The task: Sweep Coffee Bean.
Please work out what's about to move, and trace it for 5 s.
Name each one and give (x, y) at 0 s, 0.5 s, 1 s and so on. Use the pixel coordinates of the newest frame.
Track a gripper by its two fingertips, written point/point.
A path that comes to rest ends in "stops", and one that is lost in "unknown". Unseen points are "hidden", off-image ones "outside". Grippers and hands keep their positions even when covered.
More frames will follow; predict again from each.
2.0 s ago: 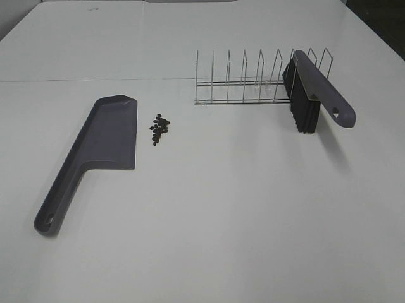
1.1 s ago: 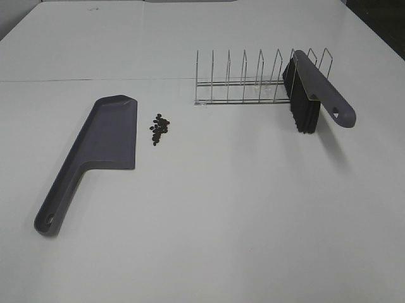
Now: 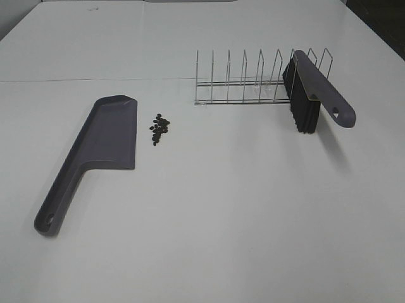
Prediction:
left gripper: outside outside outside outside outside outside (4, 141)/(49, 134) (19, 164)/(64, 160) (41, 188)/(82, 189) (51, 192)/(82, 193) (53, 191)/(76, 193)

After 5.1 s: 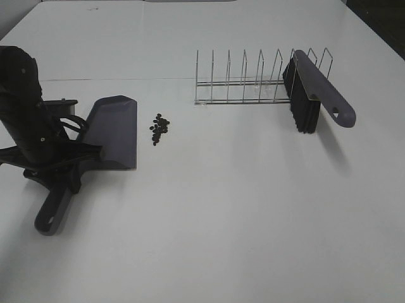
grey dustpan: (94, 155) (90, 137) (87, 122) (87, 124) (87, 124) (87, 124) (87, 124) (87, 125) (87, 126) (86, 128) (91, 141)
grey brush with black bristles: (314, 92) (314, 92) (314, 92) (314, 92) (314, 92) (314, 92) (314, 92) (317, 86) (324, 74) (326, 31) (311, 61)
left gripper: (53, 191)/(75, 193) (48, 175)/(71, 177) (44, 162)/(68, 164) (42, 163)/(66, 165) (42, 163)/(66, 165) (42, 163)/(66, 165) (42, 163)/(66, 165) (42, 164)/(66, 166) (42, 165)/(66, 167) (40, 166)/(65, 169) (45, 179)/(69, 182)
right gripper: outside outside outside (357, 26)/(391, 28) (315, 21)/(351, 23) (298, 53)/(327, 54) (299, 71)/(322, 70) (304, 73)/(324, 71) (308, 63)/(328, 60) (306, 20)/(327, 16) (289, 49)/(310, 44)

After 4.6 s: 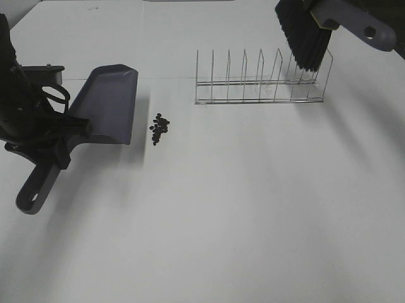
grey dustpan: (85, 128) (92, 144) (99, 161) (102, 167) stops
grey brush with black bristles: (326, 22) (307, 71) (289, 120) (247, 148) (206, 151) (180, 120) (226, 63) (261, 79) (207, 141) (184, 133) (181, 80)
dark coffee beans: (159, 129) (159, 129) (159, 129) (159, 129) (143, 137) (112, 153) stops
left gripper: (40, 167)/(65, 169) (47, 182)/(71, 185) (54, 198)/(77, 201) (56, 205)/(79, 208) stops
right gripper: (305, 11)/(327, 6) (285, 58)/(306, 54) (266, 106)/(286, 101) (222, 136)/(240, 129) (179, 140)/(198, 131) (153, 108)/(174, 100) (195, 45)/(218, 37) (237, 64)/(261, 58) (180, 127)/(201, 118) (155, 118)/(176, 109) (152, 61)/(175, 53)

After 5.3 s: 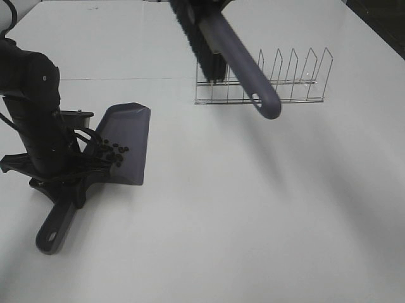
grey dustpan: (102, 167) (102, 167) (102, 167) (102, 167) (102, 167) (102, 167) (102, 167) (102, 167) (120, 160) (133, 167) (132, 170)
grey brush with black bristles: (221, 50) (323, 87) (342, 112) (339, 115) (336, 112) (326, 98) (318, 94) (307, 90) stops
dark coffee beans: (112, 153) (112, 153) (112, 153) (112, 153) (112, 153) (112, 153) (112, 153) (112, 153) (127, 146) (141, 153) (140, 157)
left gripper: (56, 205)/(79, 208) (56, 205)/(79, 208) (56, 205)/(79, 208) (56, 205)/(79, 208) (56, 205)/(79, 208) (56, 205)/(79, 208) (56, 205)/(79, 208) (56, 205)/(79, 208) (76, 198)/(98, 202) (90, 205)/(114, 208) (80, 191)/(122, 193)
right gripper: (193, 23)/(218, 15) (298, 68)/(324, 60) (319, 96)/(345, 89) (317, 102)/(342, 94) (315, 100)/(338, 92) (307, 86)/(329, 81) (301, 81)/(323, 78) (296, 77)/(329, 74) (297, 60)/(332, 58) (300, 65)/(336, 62) (305, 50)/(344, 47)

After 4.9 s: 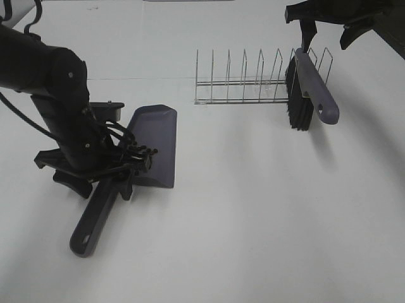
left gripper: (86, 198)/(127, 199) (43, 145)/(86, 153) (0, 109)/(0, 110) outside outside outside outside outside outside outside outside
right gripper: (304, 52)/(343, 49) (311, 42)/(351, 41) (373, 129)/(404, 129) outside outside outside outside outside outside outside outside

